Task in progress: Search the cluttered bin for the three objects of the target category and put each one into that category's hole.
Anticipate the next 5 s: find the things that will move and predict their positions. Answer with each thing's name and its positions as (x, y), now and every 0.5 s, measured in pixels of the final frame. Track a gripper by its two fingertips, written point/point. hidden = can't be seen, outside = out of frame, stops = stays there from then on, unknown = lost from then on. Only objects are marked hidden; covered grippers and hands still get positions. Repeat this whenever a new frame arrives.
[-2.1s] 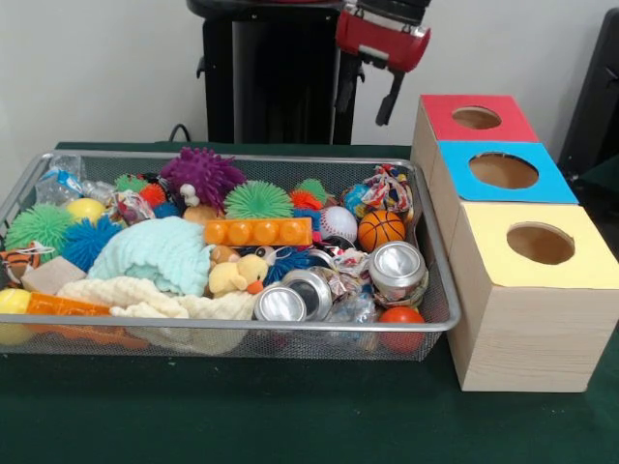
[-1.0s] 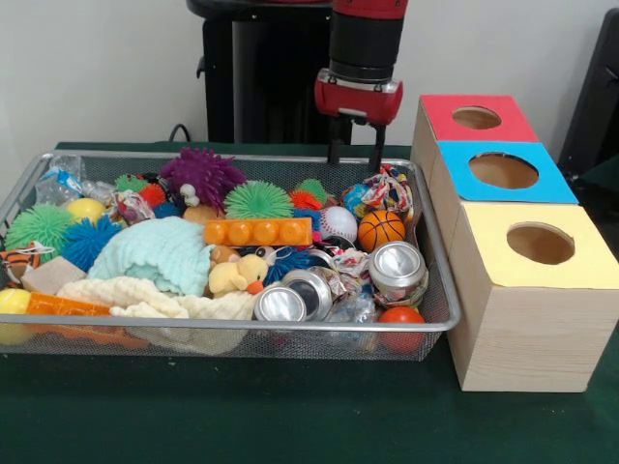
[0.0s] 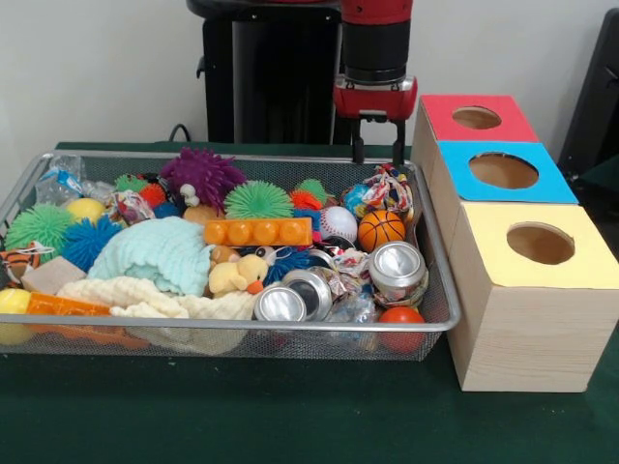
crumpled multicolored paper: (388, 190) (390, 191) (391, 191) (390, 190) (388, 189) (388, 189) (388, 189) (388, 192) (389, 195) (386, 198) (382, 202)
gripper: (389, 163)/(360, 162) (407, 171)/(377, 171) (408, 171)/(378, 171) (407, 169)/(377, 169) (402, 167)/(371, 166) (401, 173)/(370, 172) (401, 189)/(371, 188) (400, 196)/(370, 195) (403, 201)/(372, 200) (400, 200)/(369, 199) (391, 188)/(367, 187)

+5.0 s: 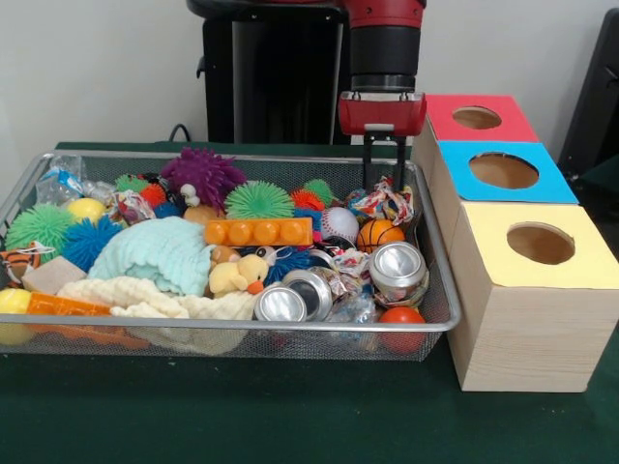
gripper: (391, 188)/(367, 187) (380, 184)/(380, 184) (382, 184)/(382, 184) (378, 171)/(378, 171) (380, 140)/(380, 140) (396, 134)/(368, 132) (393, 139)/(357, 136) (390, 156)/(356, 154) (402, 176)/(368, 175) (403, 187)/(371, 185) (399, 187)/(367, 186)

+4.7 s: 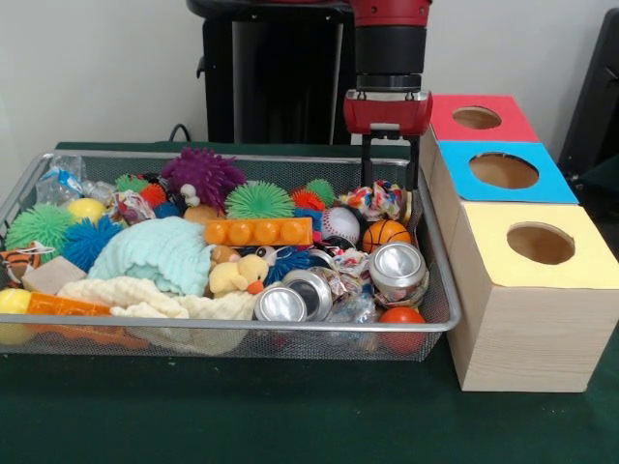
crumpled multicolored paper: (374, 200) (371, 202) (371, 204) (372, 205) (371, 206) (369, 203) (375, 184) (385, 172) (408, 177) (442, 172) (481, 166)
gripper: (401, 187)/(369, 186) (397, 188)/(365, 186) (387, 200)/(354, 198) (384, 207)/(361, 206) (368, 207)/(368, 207) (369, 205)/(369, 205) (369, 186)/(369, 186) (379, 168)/(379, 168) (403, 174)/(403, 174) (442, 175)/(442, 175) (493, 167)/(493, 167)

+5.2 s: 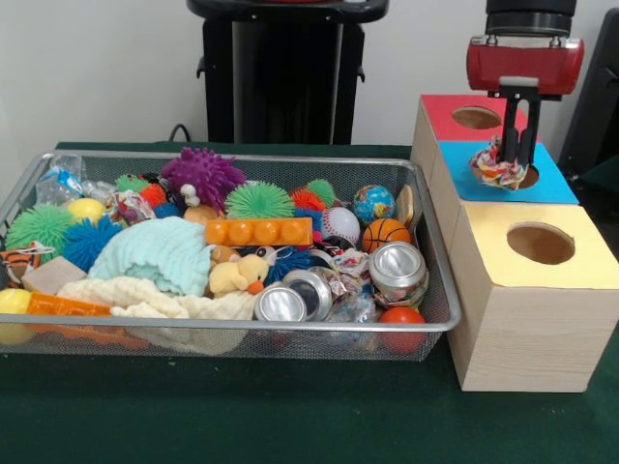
crumpled multicolored paper: (498, 165) (509, 162) (528, 165) (529, 189) (506, 228) (507, 255) (547, 242) (559, 225) (537, 230) (526, 240) (522, 246)
gripper: (510, 160)/(510, 160) (521, 154)/(521, 154) (545, 152)/(545, 152) (542, 181)/(542, 181) (504, 225)/(504, 225) (511, 255)/(511, 255) (583, 238)/(583, 238) (585, 206)/(585, 206) (539, 217)/(539, 217) (520, 242)/(520, 242) (525, 254)/(517, 253)

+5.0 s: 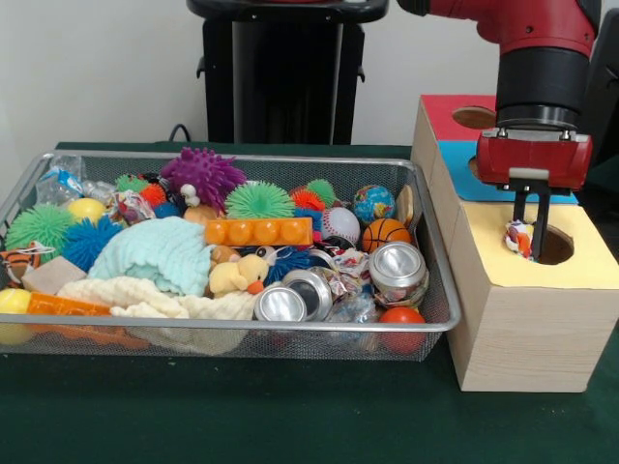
gripper: (519, 252)/(519, 252) (548, 256)/(514, 252) (548, 255)/(514, 252) (524, 256)/(524, 256) (523, 258)/(519, 258) (542, 258)/(517, 256) (539, 259)/(519, 257) (518, 265)/(518, 265) (511, 276)/(511, 276) (506, 271)/(506, 271) (518, 281)/(509, 280)

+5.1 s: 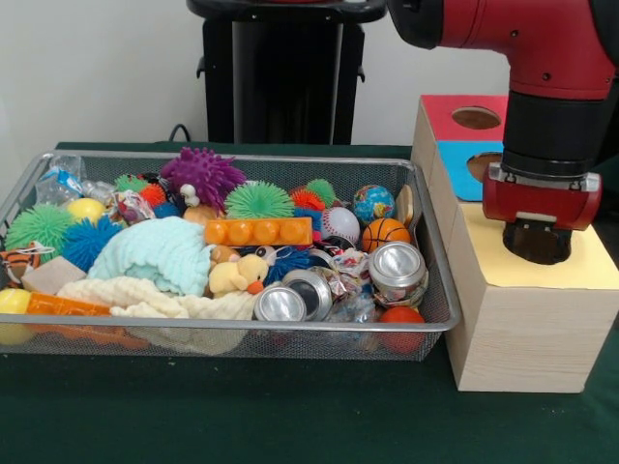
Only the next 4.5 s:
gripper: (533, 285)/(510, 282) (541, 287)/(508, 282) (540, 287)/(508, 282) (513, 287)/(513, 287) (513, 286)/(513, 286) (522, 252)/(522, 252) (537, 201)/(537, 201) (539, 156)/(539, 156) (504, 147)/(504, 147) (458, 151)/(458, 151)

